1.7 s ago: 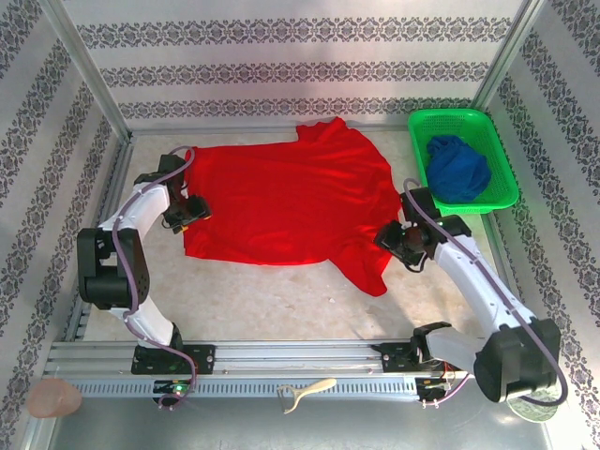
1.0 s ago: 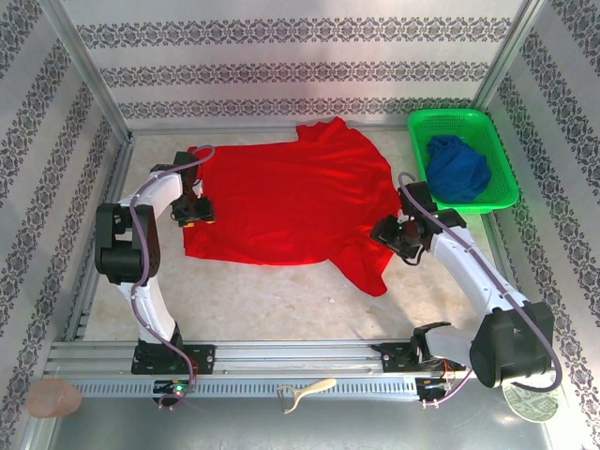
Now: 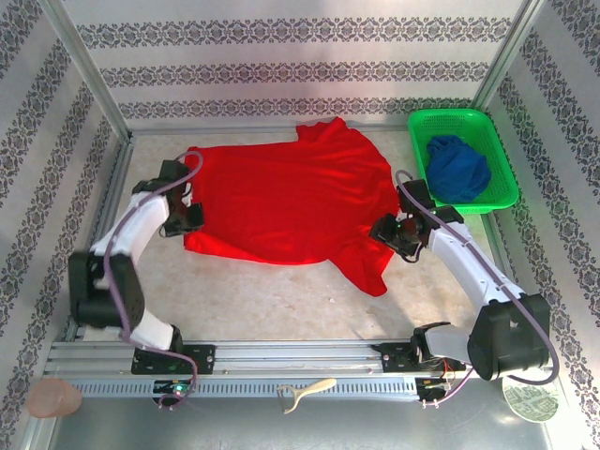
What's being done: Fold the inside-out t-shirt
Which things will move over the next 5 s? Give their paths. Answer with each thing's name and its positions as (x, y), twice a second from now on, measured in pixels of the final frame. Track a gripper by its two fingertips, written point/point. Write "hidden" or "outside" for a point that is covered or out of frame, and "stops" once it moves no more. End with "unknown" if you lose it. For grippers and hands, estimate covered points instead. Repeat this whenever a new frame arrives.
red t-shirt: (299, 203) (297, 205) (296, 206) (296, 207) (296, 211) (295, 215) (296, 215) (296, 216) (296, 216) (296, 209) (294, 202)
robot's left gripper: (195, 229)/(195, 229) (191, 267)/(191, 267) (191, 264)/(191, 264) (191, 264)/(191, 264) (182, 255)/(182, 255) (174, 250)/(174, 250) (176, 249)/(176, 249) (177, 249)/(177, 249) (177, 249)/(177, 249) (175, 229)/(175, 229) (175, 219)/(175, 219)
robot's right gripper: (374, 236)/(388, 245) (357, 252)/(371, 256) (355, 246)/(367, 249) (358, 247)/(359, 247) (363, 278)/(363, 278) (366, 276)/(366, 276) (356, 272)/(372, 276) (374, 301)/(391, 307) (374, 301)/(375, 302) (382, 250)/(383, 250) (384, 218)/(385, 218)

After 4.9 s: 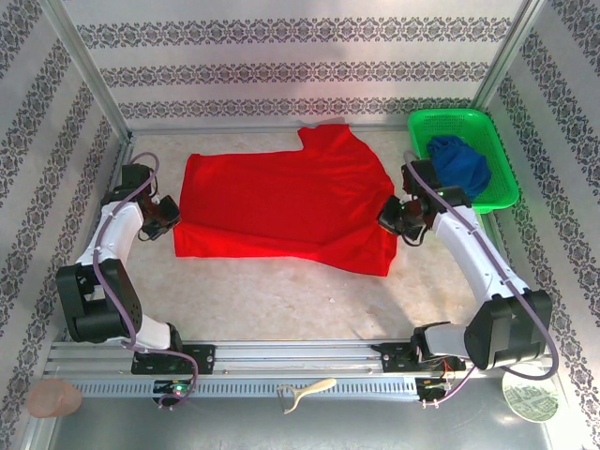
robot's left gripper: (175, 223)/(175, 223) (175, 208)/(175, 207) (179, 196)/(182, 194) (177, 189)/(192, 175) (199, 223)/(214, 210) (196, 239)/(210, 225) (191, 246)/(206, 230) (190, 221)/(206, 206) (194, 223)/(210, 208) stops
robot's right gripper: (383, 225)/(384, 225) (383, 198)/(383, 198) (373, 169)/(374, 171) (373, 198)/(391, 209) (369, 228)/(381, 235) (392, 238)/(392, 238) (392, 234)/(400, 241) (359, 206)/(368, 209) (355, 207)/(365, 211) (359, 215)/(359, 215) (350, 192)/(350, 192)

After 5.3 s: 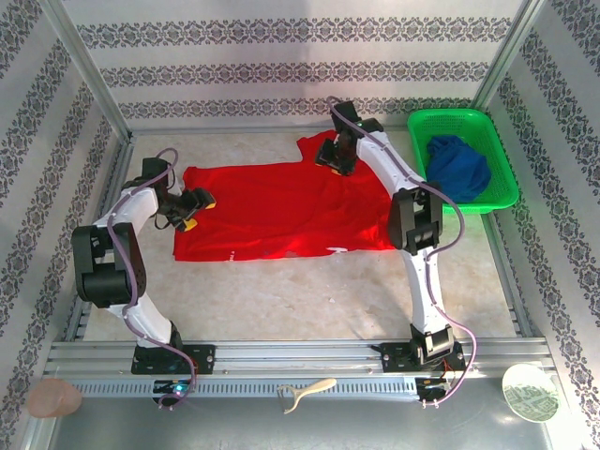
red t-shirt: (293, 203) (293, 203) (293, 203) (294, 212) (296, 217) stops
robot's left gripper: (197, 222)/(213, 206) (198, 221)/(213, 205) (200, 232)/(216, 216) (198, 238)/(214, 222) (192, 240)/(209, 223) (193, 228)/(210, 212) (194, 231)/(212, 215) (197, 238)/(215, 222) stops
robot's right gripper: (322, 164)/(334, 170) (372, 208)/(390, 215) (384, 244)/(384, 245) (400, 266)/(400, 266) (404, 264)/(412, 271) (379, 221)/(388, 226) (399, 264)/(410, 273) (392, 261)/(401, 269) (359, 215)/(372, 225) (358, 225)/(371, 234) (360, 229)/(360, 229)

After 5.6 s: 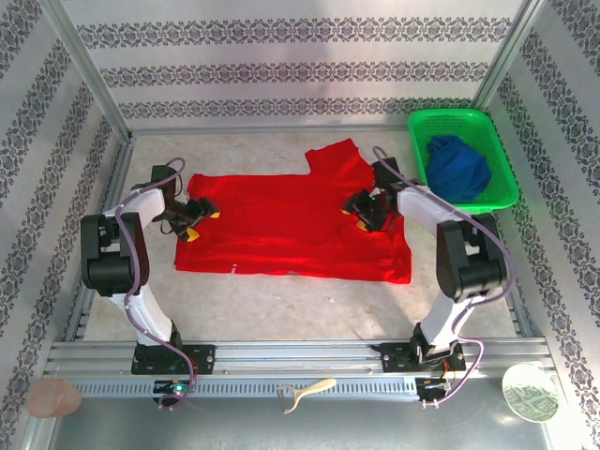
red t-shirt: (299, 219) (301, 226) (305, 239) (305, 239) (305, 239) (305, 239) (306, 240) stops
robot's left gripper: (200, 234)/(217, 217) (202, 243)/(218, 225) (186, 194)/(205, 176) (190, 189)/(208, 184) (194, 188)/(207, 189) (192, 189)/(201, 191) (200, 192)/(205, 193) (209, 190)/(209, 190) (196, 188)/(199, 185) (189, 167)/(204, 161) (203, 190)/(213, 189)
robot's right gripper: (346, 212)/(357, 224) (370, 252)/(379, 266) (375, 188)/(385, 202) (353, 142)/(365, 152) (331, 180)/(343, 188) (334, 193)/(346, 201) (336, 193)/(346, 202) (344, 200)/(354, 211) (347, 202)/(356, 213) stops

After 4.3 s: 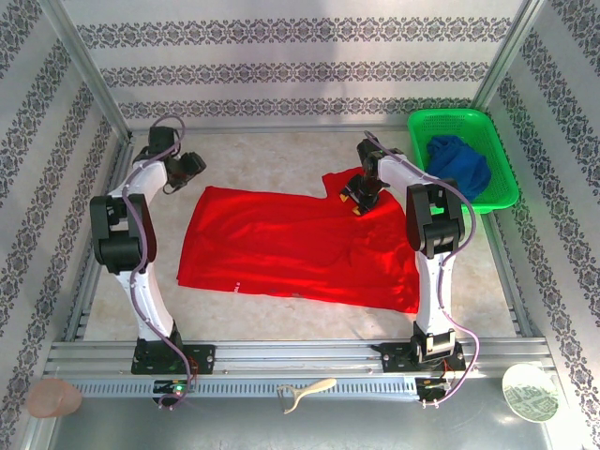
red t-shirt: (307, 243) (308, 243) (309, 243) (309, 243) (309, 242) (308, 241) (303, 236) (299, 235) stops
robot's left gripper: (187, 178)/(201, 168) (206, 188)/(218, 187) (200, 189)/(210, 189) (207, 188)/(207, 188) (202, 187)/(203, 187) (197, 180)/(197, 180) (197, 167)/(197, 167) (199, 173)/(199, 173) (199, 176)/(199, 176) (199, 176)/(199, 176) (200, 162)/(200, 162)
robot's right gripper: (347, 202)/(357, 213) (347, 203)/(357, 213) (349, 203)/(359, 214) (349, 203)/(359, 214) (350, 204)/(359, 215) (351, 204)/(360, 215) (351, 203)/(360, 214) (352, 160)/(363, 170) (369, 159)/(383, 171) (372, 163)/(381, 171) (374, 159)/(375, 159)

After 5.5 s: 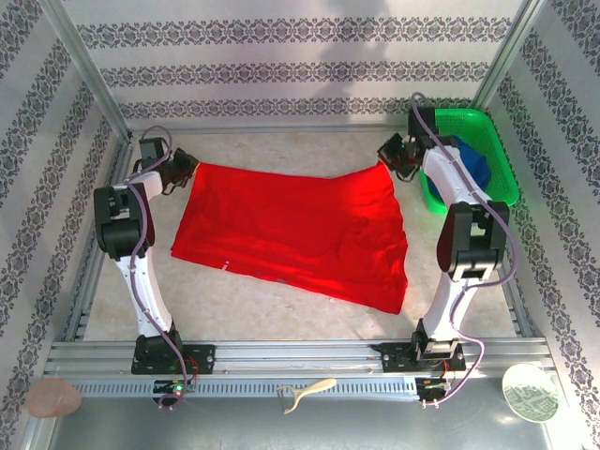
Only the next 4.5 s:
red t-shirt: (296, 232) (292, 238) (290, 246) stops
robot's left gripper: (197, 163)/(197, 163) (190, 166)/(190, 166) (188, 182)/(188, 182) (190, 195)/(190, 195) (175, 181)/(181, 167) (215, 186)/(224, 173) (214, 196)/(223, 184) stops
robot's right gripper: (383, 159)/(383, 159) (375, 189)/(375, 190) (372, 228)/(372, 228) (372, 250)/(374, 251) (374, 232)/(385, 244) (334, 214)/(347, 220) (345, 230)/(345, 230) (339, 243)/(339, 243) (341, 252)/(355, 260) (352, 255)/(366, 262)

